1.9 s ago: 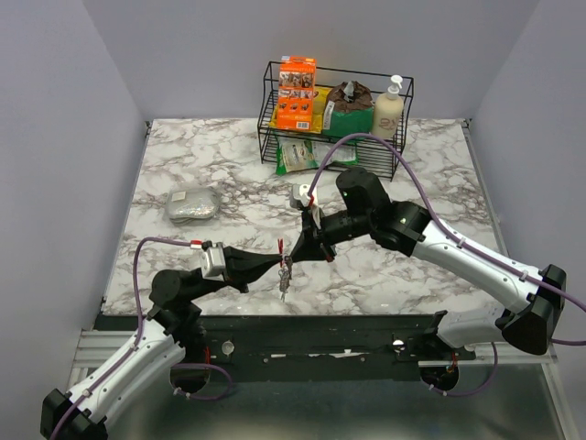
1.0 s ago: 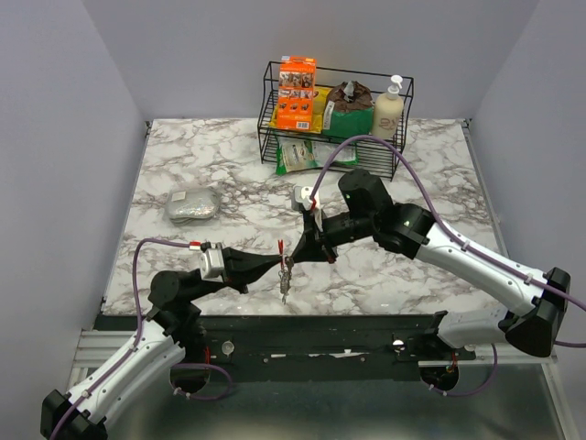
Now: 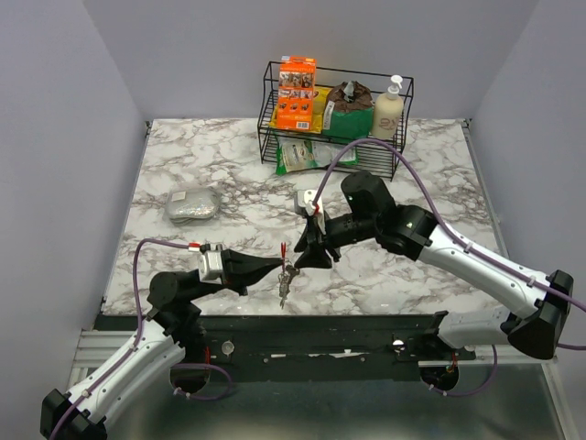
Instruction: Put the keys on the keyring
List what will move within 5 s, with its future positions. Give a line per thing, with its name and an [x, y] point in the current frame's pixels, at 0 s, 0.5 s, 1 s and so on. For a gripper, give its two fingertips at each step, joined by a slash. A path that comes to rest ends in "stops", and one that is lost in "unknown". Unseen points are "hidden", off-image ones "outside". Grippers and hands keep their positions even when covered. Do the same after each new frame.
metal keyring holder with red handle and keys: [286, 274] [287, 275] [287, 276] [287, 276] [287, 278] [287, 275] [287, 276] [296, 281] stops
robot's left gripper: [283, 260]/[283, 260] [284, 261]/[284, 261] [285, 262]/[285, 262] [285, 262]/[285, 262] [285, 263]/[285, 263] [285, 263]/[285, 263] [281, 248]/[285, 263] [280, 212]/[294, 244] [284, 233]/[292, 262] [293, 256]/[293, 274] [299, 263]/[299, 275]
robot's right gripper: [295, 266]/[294, 251] [307, 270]/[309, 233] [298, 269]/[296, 237] [293, 272]/[289, 250] [289, 268]/[287, 258] [286, 262]/[286, 262] [288, 262]/[288, 262] [295, 262]/[295, 262] [299, 265]/[299, 265] stops

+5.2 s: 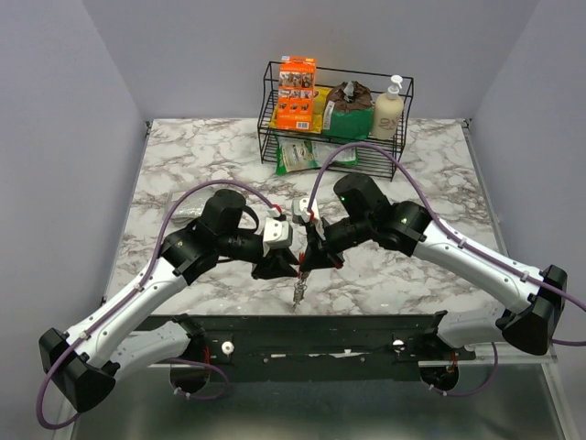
metal keyring holder with red handle and keys: [300, 280] [306, 289] [313, 291] [318, 286] [321, 281] [322, 280] [320, 279] [318, 279] [309, 274] [309, 272] [305, 268]
robot's left gripper: [300, 265]/[299, 274] [302, 267]/[302, 270] [302, 269]/[302, 269] [301, 263]/[301, 263] [304, 258]/[304, 258] [304, 259]/[304, 259] [304, 258]/[304, 258] [302, 258]/[302, 258] [295, 248]/[297, 267] [300, 247]/[301, 260] [303, 253]/[303, 261]
robot's right gripper: [300, 269]/[300, 269] [300, 269]/[300, 269] [301, 268]/[301, 268] [302, 266]/[303, 238] [305, 261]/[306, 239] [302, 256]/[302, 253] [302, 255]/[302, 253] [302, 254]/[302, 254] [302, 253]/[302, 253] [304, 260]/[304, 260] [305, 260]/[305, 260]

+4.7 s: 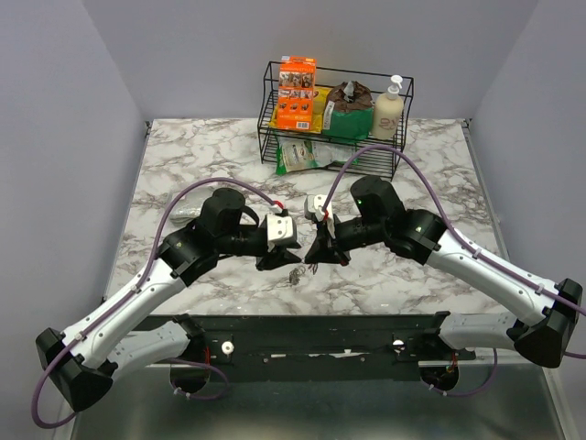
metal keyring holder with red handle and keys: [305, 268] [306, 268] [307, 280] [309, 269] [309, 265] [303, 267] [305, 271] [305, 265] stops
robot's right gripper: [305, 260]/[305, 260] [305, 260]/[305, 260] [305, 260]/[305, 257] [305, 259]/[309, 230] [318, 243]/[326, 218] [321, 249]/[323, 226] [316, 259]/[314, 241] [312, 258]/[309, 241] [311, 255]/[309, 249] stops

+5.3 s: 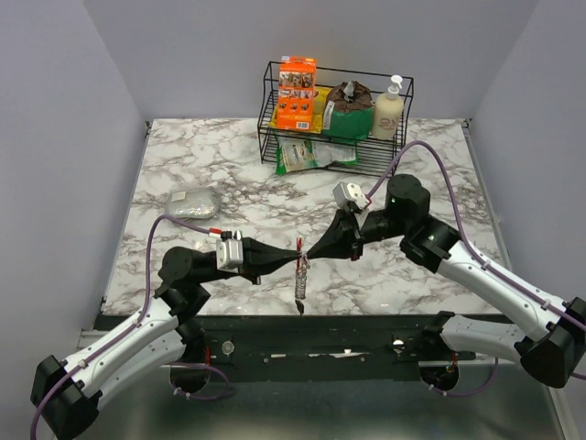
metal keyring holder with red handle and keys: [300, 272] [295, 263] [295, 270] [299, 274] [300, 273] [302, 272] [299, 273] [302, 278] [301, 268] [300, 257] [309, 260]
robot's left gripper: [301, 254]/[301, 254] [302, 257]/[302, 257] [303, 259]/[303, 259] [301, 259]/[301, 259] [299, 258]/[299, 258] [300, 258]/[300, 258] [300, 258]/[300, 258] [300, 257]/[300, 257] [299, 257]/[299, 257] [291, 231]/[298, 259] [297, 228]/[303, 250]
robot's right gripper: [308, 253]/[308, 253] [306, 256]/[306, 256] [305, 259]/[305, 259] [308, 262]/[304, 245] [315, 265]/[309, 236] [313, 263]/[306, 240] [308, 264]/[303, 247] [303, 257]/[303, 254] [301, 252]/[301, 252] [303, 242]/[303, 242] [309, 244]/[309, 244]

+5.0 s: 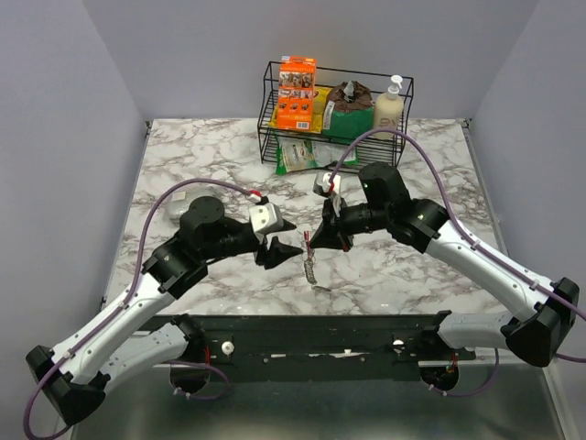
metal keyring holder with red handle and keys: [309, 260] [310, 264] [309, 264] [310, 265] [305, 263] [297, 260] [292, 249] stops
robot's left gripper: [297, 228]/[303, 250] [308, 234]/[310, 245] [311, 243]/[311, 249] [312, 248]/[312, 248] [309, 251]/[309, 251] [299, 243]/[299, 243] [291, 231]/[291, 231] stops
robot's right gripper: [309, 244]/[309, 244] [312, 249]/[312, 249] [312, 249]/[312, 249] [312, 249]/[312, 249] [310, 246]/[312, 239] [310, 242]/[317, 221] [308, 245]/[312, 221] [304, 244]/[307, 221] [300, 242]/[301, 228] [301, 235]/[301, 235] [299, 238]/[299, 238]

